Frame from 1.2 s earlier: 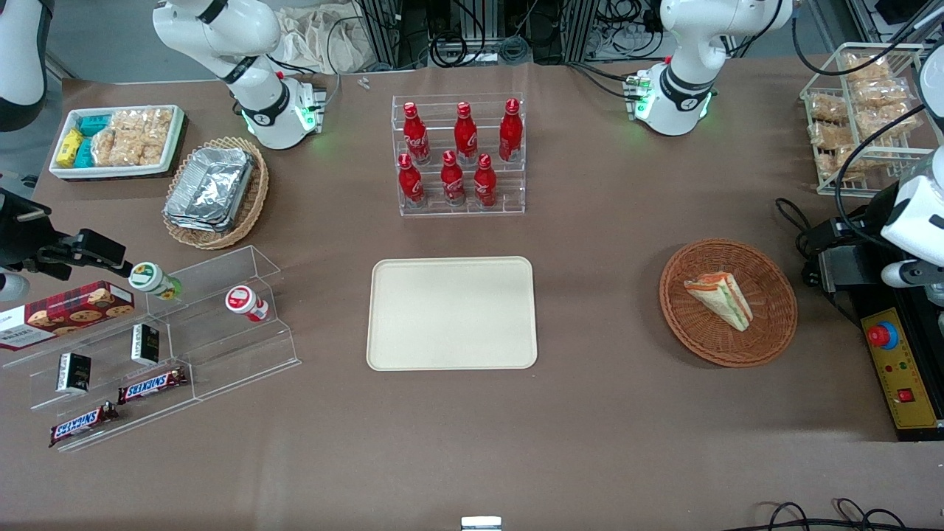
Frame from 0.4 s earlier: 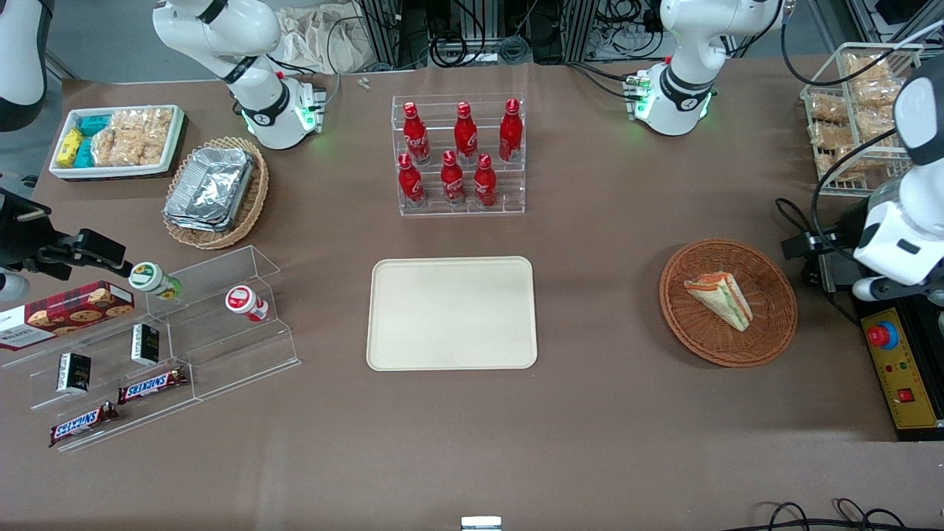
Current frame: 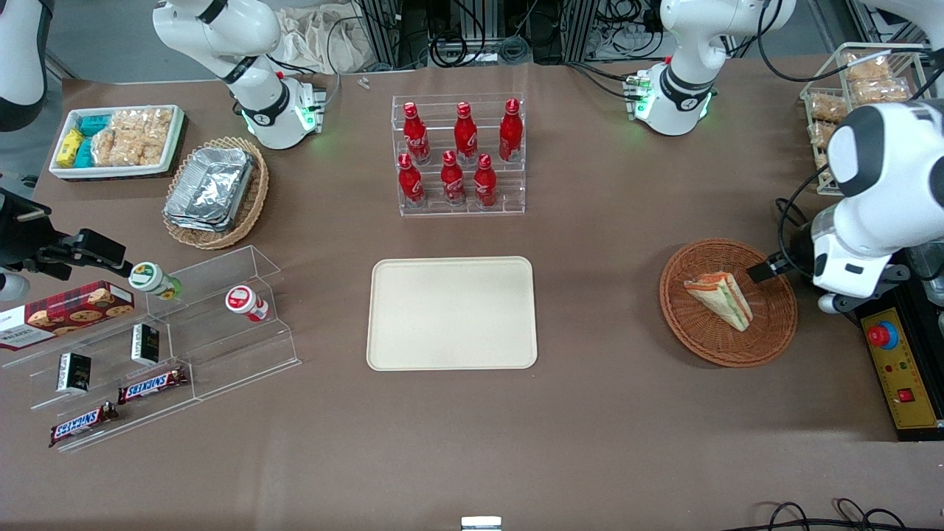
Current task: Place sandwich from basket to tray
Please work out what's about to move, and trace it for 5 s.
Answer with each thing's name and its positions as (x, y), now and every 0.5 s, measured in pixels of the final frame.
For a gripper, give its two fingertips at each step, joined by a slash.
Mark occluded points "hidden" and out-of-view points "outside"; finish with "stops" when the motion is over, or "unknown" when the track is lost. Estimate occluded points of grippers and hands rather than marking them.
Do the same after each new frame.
triangular sandwich: (721, 299) (721, 299) (721, 299) (726, 300) (746, 288) (723, 267) (650, 254) (589, 263) (538, 291) hidden hidden
gripper: (755, 276)/(796, 255) (727, 292)/(754, 263) (717, 307)/(741, 279) (716, 308)/(730, 290) (742, 298)/(748, 289) (764, 266)/(770, 260) (676, 251)/(684, 246) (563, 246)/(571, 244) (517, 283)/(525, 282) (508, 300)/(515, 300) (498, 303)/(525, 302)

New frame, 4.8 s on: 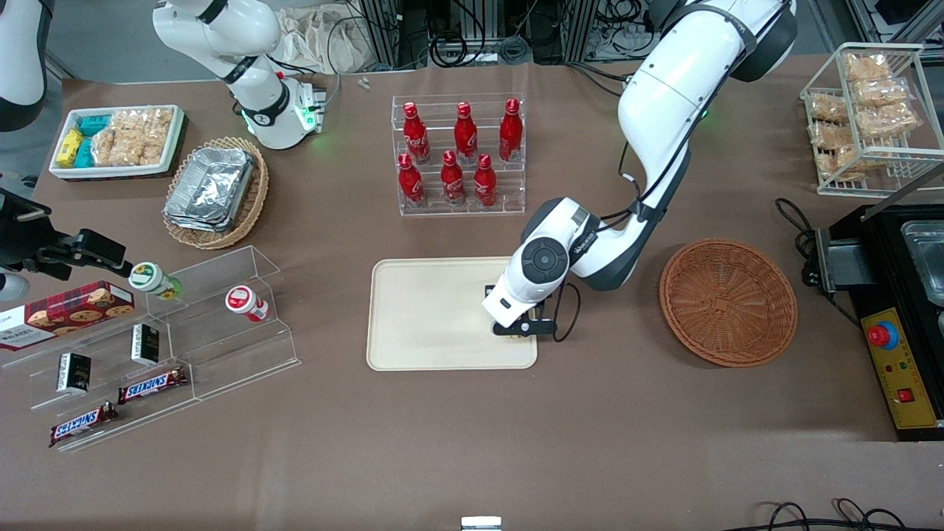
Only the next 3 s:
gripper: (504, 301)/(519, 301) (510, 293)/(552, 290) (641, 284)/(694, 277) (700, 278)/(756, 271) (706, 272)/(762, 263) (741, 270)/(797, 257) (760, 269)/(815, 255)

